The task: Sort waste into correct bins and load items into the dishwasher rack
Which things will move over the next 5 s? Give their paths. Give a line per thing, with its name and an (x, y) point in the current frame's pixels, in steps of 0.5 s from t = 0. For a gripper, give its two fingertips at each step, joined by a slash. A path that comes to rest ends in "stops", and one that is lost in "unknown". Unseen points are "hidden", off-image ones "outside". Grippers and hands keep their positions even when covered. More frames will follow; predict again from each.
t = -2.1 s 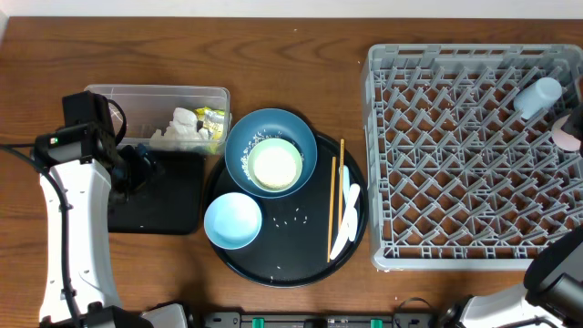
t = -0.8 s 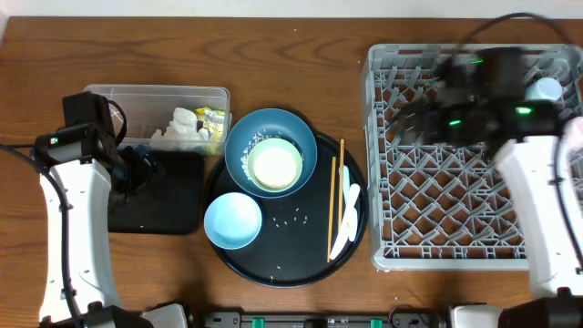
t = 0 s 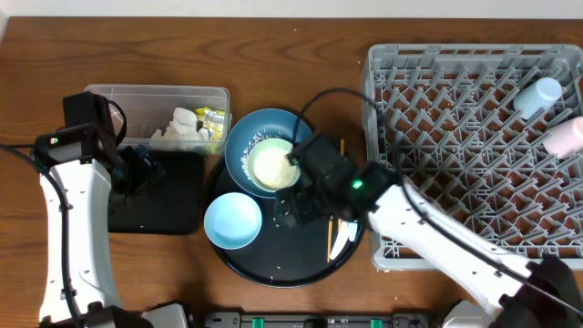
light blue bowl: (232, 220) (232, 220) (236, 226) (241, 231) (252, 230) (315, 171) (455, 93) (486, 90) (517, 88) (538, 86) (520, 87)
robot's right gripper: (275, 210)/(311, 198) (253, 223)/(284, 212) (258, 223)/(276, 218) (268, 222)/(268, 222) (279, 218)/(279, 218) (349, 159)/(349, 159) (503, 95)/(503, 95) (581, 67)/(581, 67) (567, 74)/(567, 74) (548, 75)/(548, 75) (530, 81)/(532, 81)

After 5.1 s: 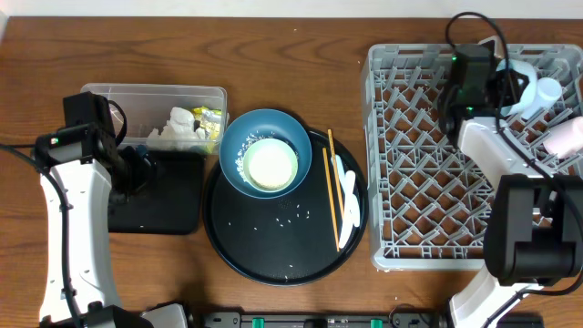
light blue bowl: (516, 87) (489, 102) stops
pale green bowl: (270, 165) (270, 165) (270, 165) (270, 165) (270, 165) (270, 165) (269, 165) (267, 166) (260, 167) (242, 167) (211, 168)
robot's left gripper: (114, 205)/(152, 176) (114, 205)/(152, 176) (115, 205)/(152, 176) (180, 163)/(221, 150) (258, 150)/(298, 150) (272, 160)/(306, 159) (278, 166)/(304, 166) (289, 167)/(296, 167) (286, 171)/(287, 171) (280, 158)/(281, 158) (233, 155)/(234, 155)
robot's right gripper: (516, 83)/(526, 81) (457, 100)/(499, 90) (433, 119)/(486, 117) (412, 158)/(460, 160) (410, 162)/(457, 165) (409, 162)/(457, 165) (409, 162)/(457, 165) (409, 162)/(457, 165) (409, 162)/(457, 165) (419, 161)/(466, 167) (423, 162)/(471, 169)

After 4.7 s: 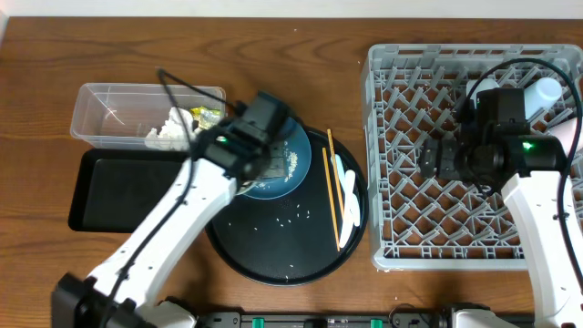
pale green bowl: (234, 168) (196, 169) (179, 174) (177, 170) (177, 163) (173, 161) (172, 162) (169, 162) (168, 161) (163, 161) (177, 170)
robot's left gripper: (262, 161)/(263, 161) (220, 155)/(221, 155) (187, 162)/(187, 161) (177, 159)/(177, 159) (177, 150)/(177, 150) (166, 150)/(166, 150) (166, 152)/(166, 151) (165, 151)/(165, 151) (162, 150)/(161, 150) (161, 148)/(161, 148) (180, 156)/(181, 155)

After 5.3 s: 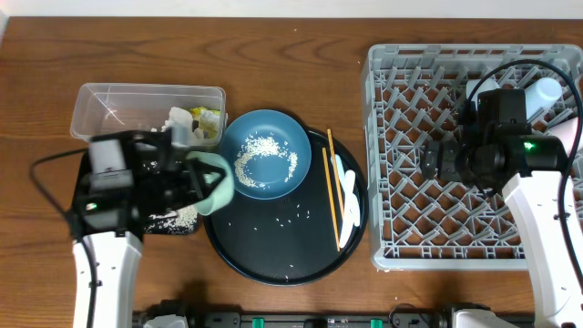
pale green bowl: (209, 183) (248, 203) (286, 225) (304, 233) (304, 233) (304, 233) (304, 233) (306, 230) (324, 184) (372, 140) (427, 99)
robot's left gripper: (227, 173)/(228, 173) (287, 209)/(288, 209) (319, 233)/(320, 233) (291, 219)/(315, 223) (181, 206)/(211, 191) (166, 210)/(195, 191) stops
robot's right gripper: (423, 164)/(471, 171) (423, 164)/(471, 171) (423, 164)/(471, 171) (417, 169)/(464, 171) (341, 197)/(377, 171) (317, 215)/(341, 200) (315, 223)/(332, 215) (328, 222)/(328, 222) (344, 183)/(344, 183) (445, 82)/(445, 82) (519, 47)/(519, 47)

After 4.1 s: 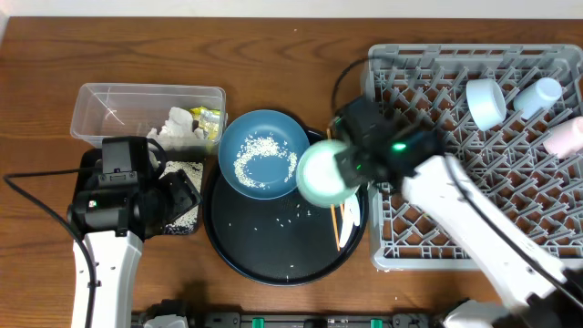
pale green bowl: (329, 173) (383, 132) (438, 90) (479, 59) (471, 69) (447, 86) (445, 97) hidden (438, 104) stops
robot's left gripper: (166, 211)/(195, 191) (166, 211)/(195, 191) (166, 211)/(195, 191) (166, 211)/(195, 191) (166, 211)/(195, 191) (166, 211)/(195, 191) (166, 211)/(195, 191) (167, 210)/(197, 190) (221, 186)/(254, 181) (277, 170)/(308, 180) (277, 174)/(306, 184)
robot's right gripper: (357, 160)/(357, 160) (467, 71)/(467, 71) (519, 43)/(519, 43) (497, 59)/(497, 59) (485, 72)/(485, 72) (439, 89)/(462, 84) (415, 103)/(451, 99) (406, 141)/(452, 139) (433, 145)/(476, 160) stops

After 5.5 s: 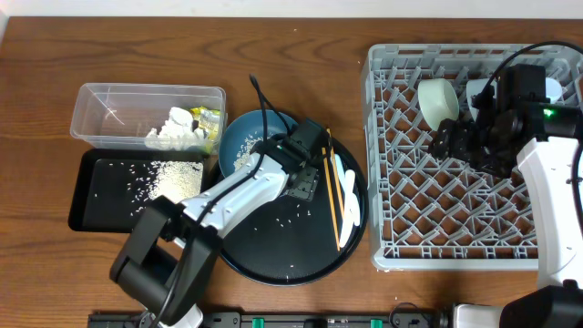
dark blue deep plate: (265, 154) (262, 154) (254, 162) (251, 169) (230, 174) (199, 183) (181, 184) (168, 177) (159, 160) (155, 148) (154, 151)
robot's left gripper: (278, 176)/(307, 186) (282, 185)/(300, 190) (292, 188)/(294, 189) (295, 192)/(296, 192) (283, 184)/(284, 184) (243, 174)/(244, 174) (219, 168)/(220, 167) (186, 154)/(187, 153) (164, 140)/(164, 139) (149, 129)/(149, 129) (148, 129)/(148, 128)

